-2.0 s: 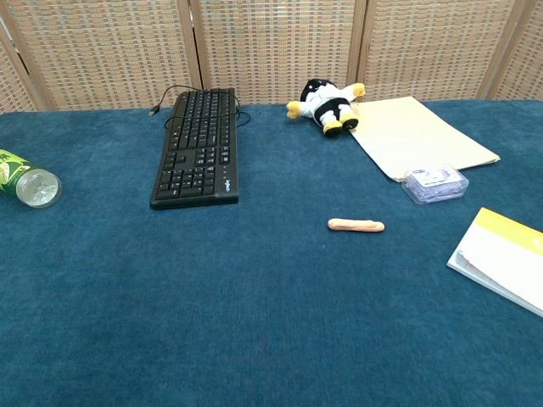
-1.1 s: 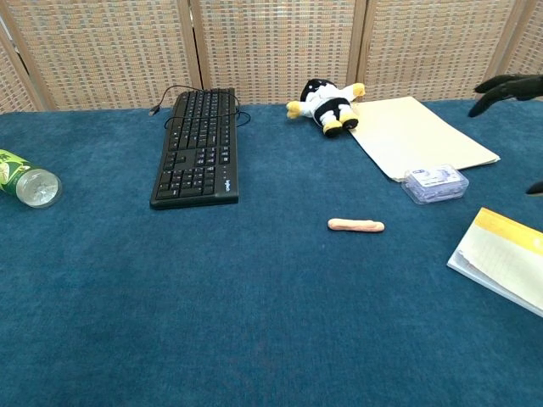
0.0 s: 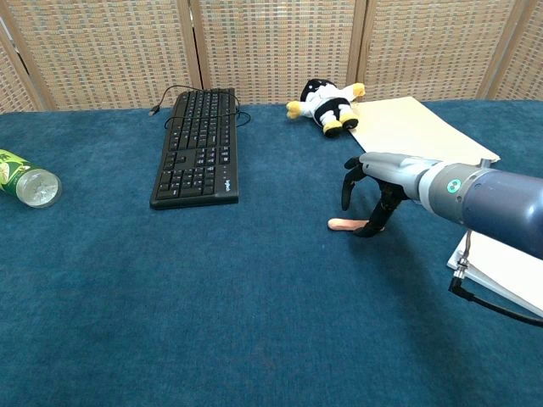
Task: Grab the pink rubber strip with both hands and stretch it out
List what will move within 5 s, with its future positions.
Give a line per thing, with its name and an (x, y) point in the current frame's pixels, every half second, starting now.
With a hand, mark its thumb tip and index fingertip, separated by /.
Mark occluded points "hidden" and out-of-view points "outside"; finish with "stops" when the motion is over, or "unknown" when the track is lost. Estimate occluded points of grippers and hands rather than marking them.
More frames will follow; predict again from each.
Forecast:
pink rubber strip: (356, 225) (356, 225) (356, 226) (350, 226) (348, 222) (290, 176) (188, 151) (165, 169) (172, 167) (173, 171) (177, 172)
left robot hand: outside outside outside outside outside outside outside (53, 157)/(98, 90) (120, 171)/(144, 130) (150, 176)/(166, 145) (165, 176)/(173, 156)
right robot hand: (356, 232)/(344, 209) (362, 231)/(354, 215) (365, 232)/(359, 220) (356, 235)/(351, 221) (352, 227)/(350, 216) (296, 181)/(294, 170) (194, 157)/(198, 146) (170, 175)/(174, 164) (178, 173)/(182, 162) (179, 178)/(182, 166) (182, 179)/(185, 167)

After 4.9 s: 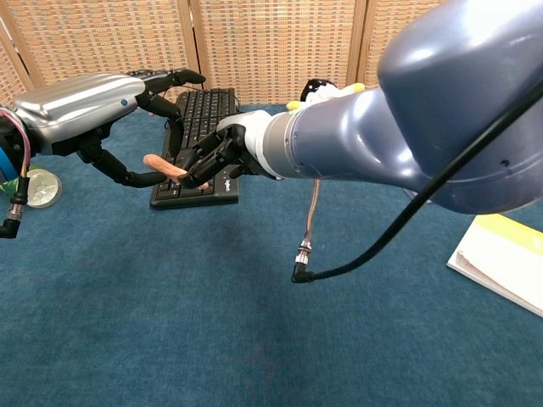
pink rubber strip: (176, 172) (181, 174) (184, 175) (190, 172) (198, 161) (202, 144) (193, 103) (193, 75) (202, 55) (231, 47) (310, 90)
left robot hand: (165, 176)/(173, 155) (169, 177)/(174, 161) (173, 176)/(177, 163) (178, 175)/(182, 162) (179, 158)/(183, 147) (163, 122)/(165, 111) (120, 42)/(118, 31) outside outside outside outside
right robot hand: (181, 179)/(184, 167) (186, 180)/(190, 169) (190, 181)/(194, 170) (198, 177)/(203, 167) (222, 178)/(226, 168) (252, 183)/(256, 173) (281, 186)/(283, 176) (307, 181)/(310, 172) (357, 158)/(359, 148) (421, 127)/(423, 118) (493, 118)/(493, 107)

